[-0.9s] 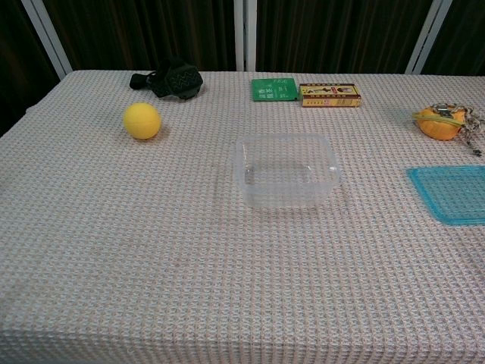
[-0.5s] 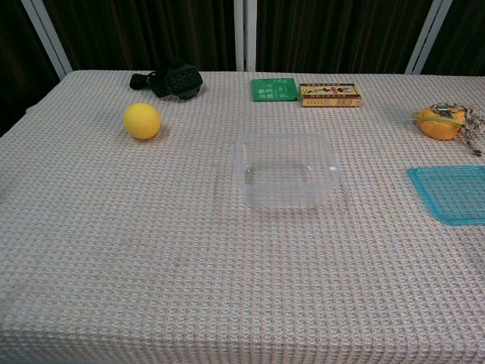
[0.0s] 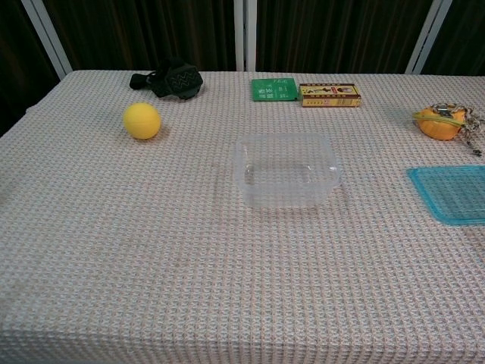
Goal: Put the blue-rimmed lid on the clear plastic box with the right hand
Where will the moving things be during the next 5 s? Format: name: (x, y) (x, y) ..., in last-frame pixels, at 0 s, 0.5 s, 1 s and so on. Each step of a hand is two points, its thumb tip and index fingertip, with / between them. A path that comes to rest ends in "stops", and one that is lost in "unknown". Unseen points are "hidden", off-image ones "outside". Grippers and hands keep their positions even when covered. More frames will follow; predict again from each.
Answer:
blue-rimmed plastic lid: (471, 195) (471, 195) (471, 195) (472, 189) (431, 157) (359, 140) (294, 151) (286, 157) (286, 160) (290, 161) (290, 162)
right robot hand: outside (483, 224)/(452, 159) (483, 227)/(443, 165) (478, 220)/(442, 159) (440, 191)/(408, 124) (364, 170)/(342, 111) (291, 181)/(281, 123) (281, 187)/(274, 129) (281, 190)/(272, 131) (285, 193)/(276, 133) (294, 201)/(280, 135)

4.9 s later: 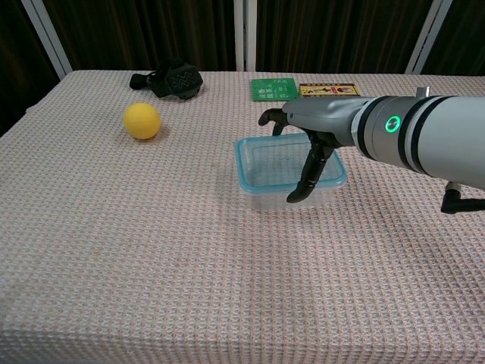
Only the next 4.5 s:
blue-rimmed plastic lid: (290, 162) (290, 162) (291, 161) (291, 162) (290, 164) (290, 163) (289, 161) (281, 154) (283, 157) (288, 161)
clear plastic box: (290, 173) (290, 172) (291, 172) (291, 172) (290, 174) (290, 174) (289, 172) (282, 166) (284, 168) (288, 171)
right robot hand: (289, 200)/(275, 135) (316, 203)/(298, 136) (333, 209)/(313, 140) (337, 214)/(314, 142) (349, 238)/(317, 158) (355, 265)/(318, 180) (336, 236)/(300, 152) (296, 216)/(266, 140) (306, 197)/(279, 122) outside

